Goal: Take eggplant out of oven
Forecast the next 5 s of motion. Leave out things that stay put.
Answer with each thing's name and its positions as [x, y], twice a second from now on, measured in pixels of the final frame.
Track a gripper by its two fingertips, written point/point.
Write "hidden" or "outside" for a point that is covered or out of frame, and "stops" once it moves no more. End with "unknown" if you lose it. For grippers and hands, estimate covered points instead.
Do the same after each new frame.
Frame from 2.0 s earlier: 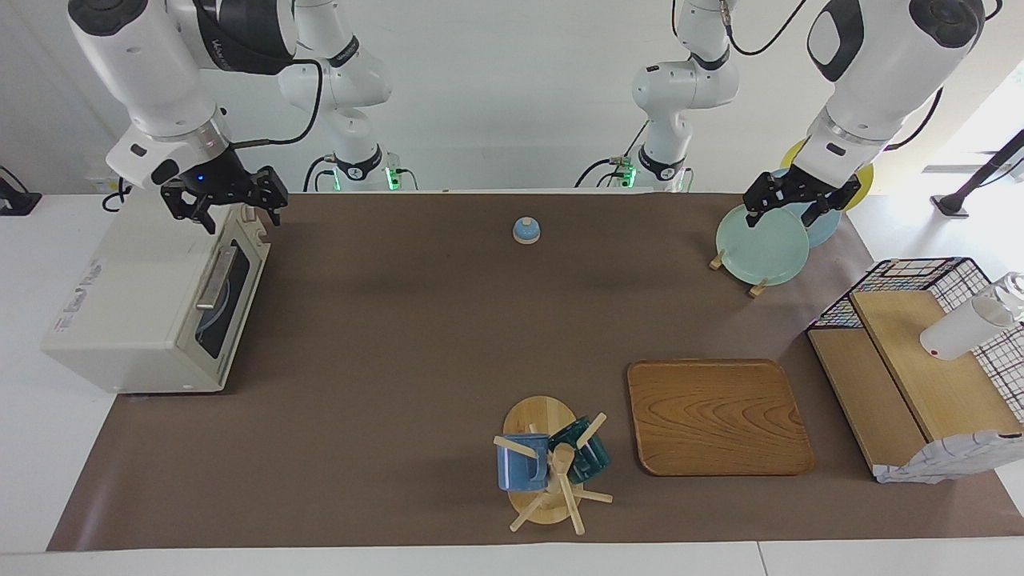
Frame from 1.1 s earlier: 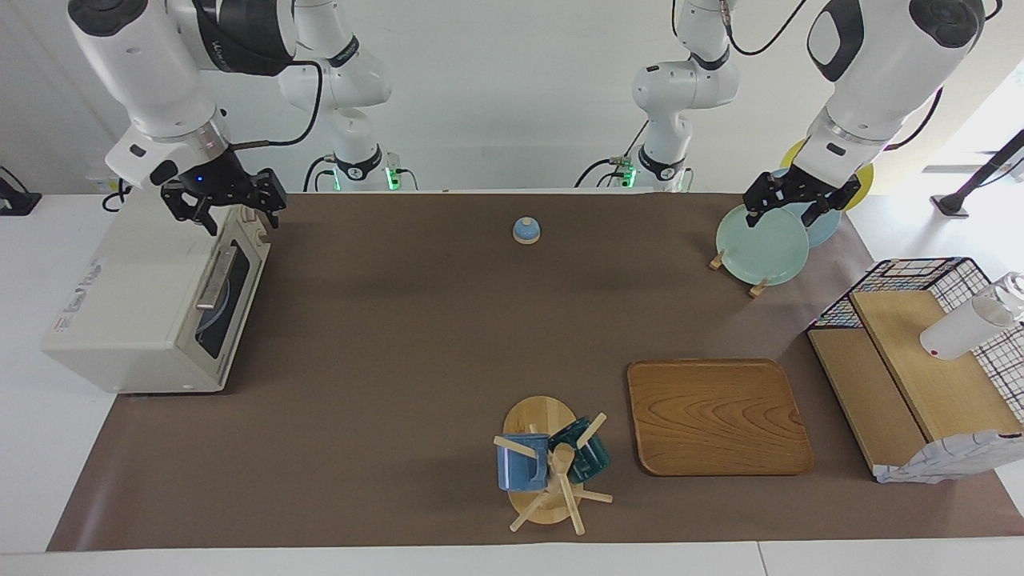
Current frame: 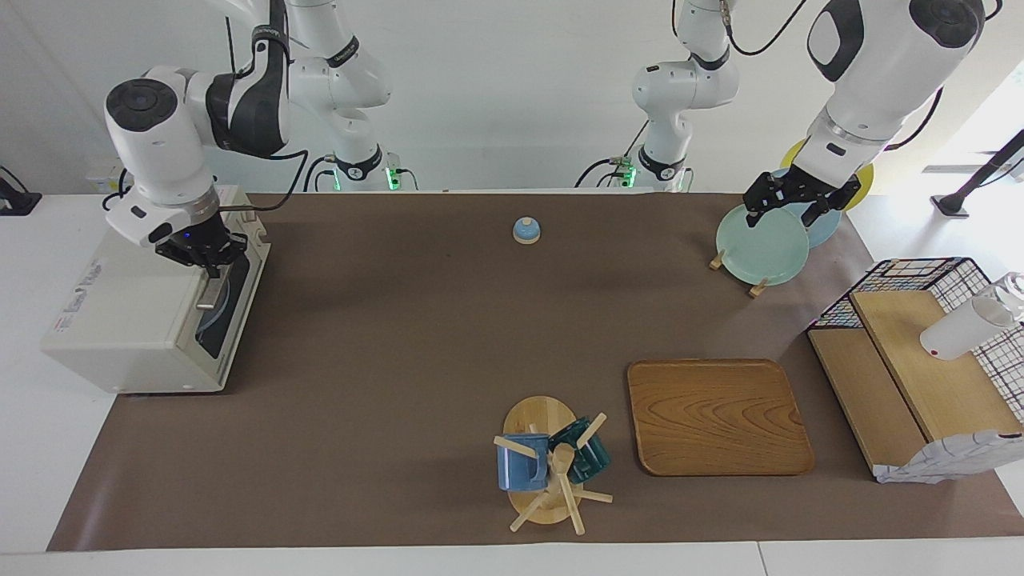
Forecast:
toaster oven door: [229, 298] [229, 298] [245, 299] [269, 311] [280, 322] stops
light blue plate: [205, 302] [205, 302] [205, 302] [216, 301] [226, 303] [227, 304] [230, 306] [230, 306] [231, 306] [256, 306] [419, 291]
dark purple eggplant: hidden hidden hidden [197, 298] [208, 302] [208, 302] [208, 302] [208, 302] [209, 303] [236, 305] [400, 290]
robot's right gripper: [213, 276]/[214, 275] [216, 277]/[216, 277] [267, 289]/[268, 289] [309, 314]/[309, 314] [326, 331]/[326, 331] [345, 322]/[347, 322] [279, 295]/[305, 295] [268, 302]/[291, 302] [275, 298]/[276, 298] [343, 295]/[343, 295] [472, 277]/[473, 277]

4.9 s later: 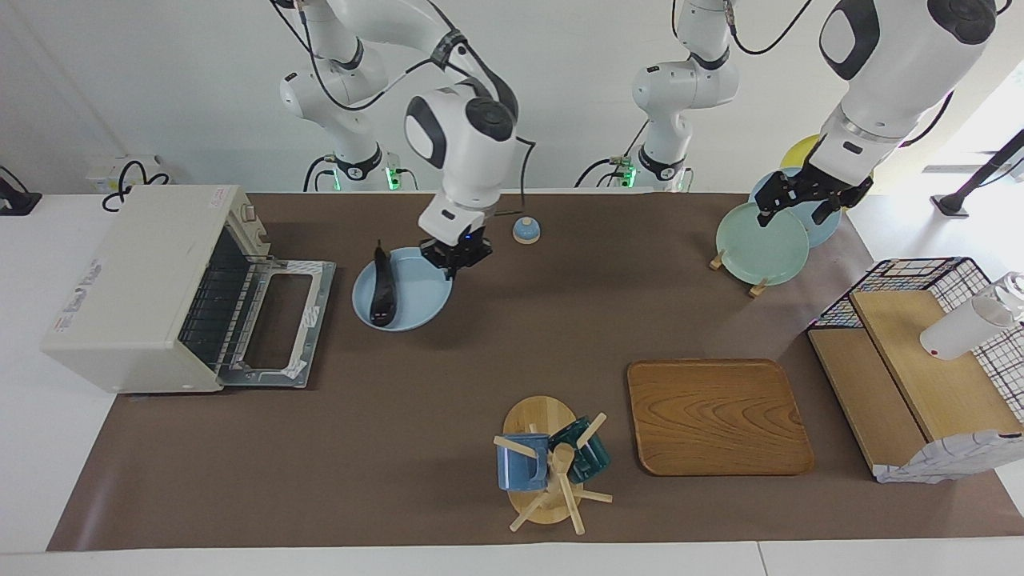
toaster oven door: [280, 323] [280, 323] [280, 323] [280, 323] [280, 323] [280, 323] [280, 323] [278, 322] [265, 310] [229, 298] [229, 298]
light blue plate: [402, 290] [500, 298] [514, 309] stops
dark purple eggplant: [382, 288] [482, 297] [498, 304] [515, 307] [517, 307] [517, 307] [517, 307] [517, 307] [519, 307] [571, 311] [653, 336]
robot's left gripper: [765, 223]/[816, 219] [766, 222]/[817, 219] [766, 222]/[817, 219] [764, 223]/[815, 219] [672, 247]/[721, 243] [550, 291]/[593, 285] [505, 316]/[545, 308] [497, 322]/[532, 315] [506, 324]/[523, 320] [561, 319]/[578, 314] [679, 359]/[697, 354]
robot's right gripper: [449, 280]/[450, 279] [547, 294]/[548, 294] [551, 299]/[561, 300] [456, 307]/[463, 307] [347, 325]/[347, 325] [325, 331]/[326, 331] [325, 332]/[325, 332] [323, 330]/[324, 330] [279, 300]/[279, 299] [218, 268]/[219, 268] [230, 236]/[256, 231]

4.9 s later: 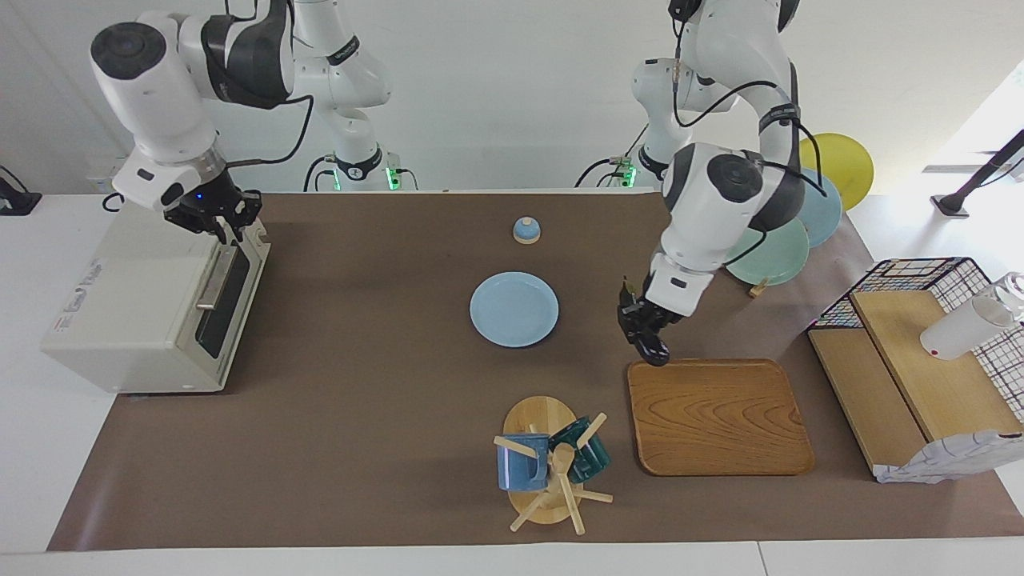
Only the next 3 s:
dark purple eggplant: [640, 330] [714, 370] [720, 400] [720, 416] stops
robot's left gripper: [659, 352]/[677, 347] [717, 409]/[735, 405] [717, 426]/[735, 422] [713, 419]/[754, 410] [748, 359]/[796, 349] [762, 256]/[812, 245] [738, 241]/[789, 234]
robot's right gripper: [230, 236]/[249, 232] [214, 235]/[272, 228] [223, 237]/[281, 231] [216, 236]/[274, 230] stops

